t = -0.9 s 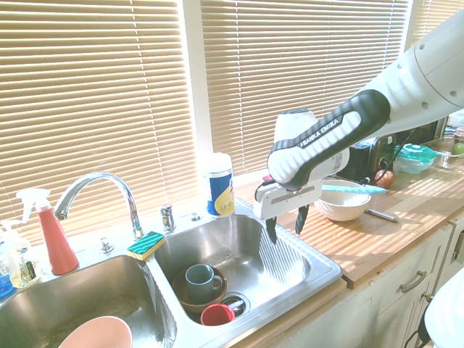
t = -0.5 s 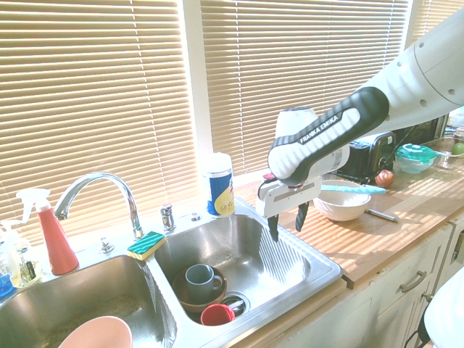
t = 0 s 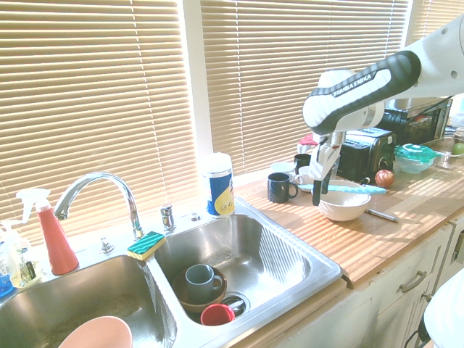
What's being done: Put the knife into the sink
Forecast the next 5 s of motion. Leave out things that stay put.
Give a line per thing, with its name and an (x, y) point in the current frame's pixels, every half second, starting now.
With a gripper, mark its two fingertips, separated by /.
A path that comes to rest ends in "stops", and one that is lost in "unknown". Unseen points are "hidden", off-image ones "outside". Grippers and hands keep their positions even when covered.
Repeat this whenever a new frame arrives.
light blue knife: (343, 189) (343, 189) (343, 189) (343, 189) (343, 189) (341, 189) (337, 174) (300, 169) (257, 208) (252, 243) (250, 263)
robot gripper with black fingers: (316, 205)/(324, 194) (348, 192)/(351, 182) (348, 199)/(351, 189) (348, 200)/(351, 190) (347, 199)/(349, 191) (346, 199)/(347, 195) (341, 181)/(343, 177) (303, 177)/(305, 174) (257, 217)/(259, 213) (251, 252)/(253, 249) (249, 271)/(254, 266)

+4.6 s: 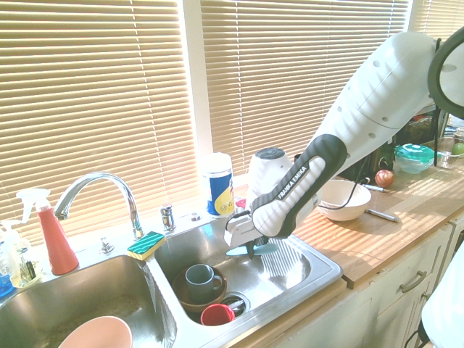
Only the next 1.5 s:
light blue knife: (252, 250) (250, 266) (248, 281) (246, 291)
robot gripper with black fingers: (251, 259)/(253, 255) (248, 274)/(254, 269) (246, 290)/(255, 282) (245, 297)/(255, 290)

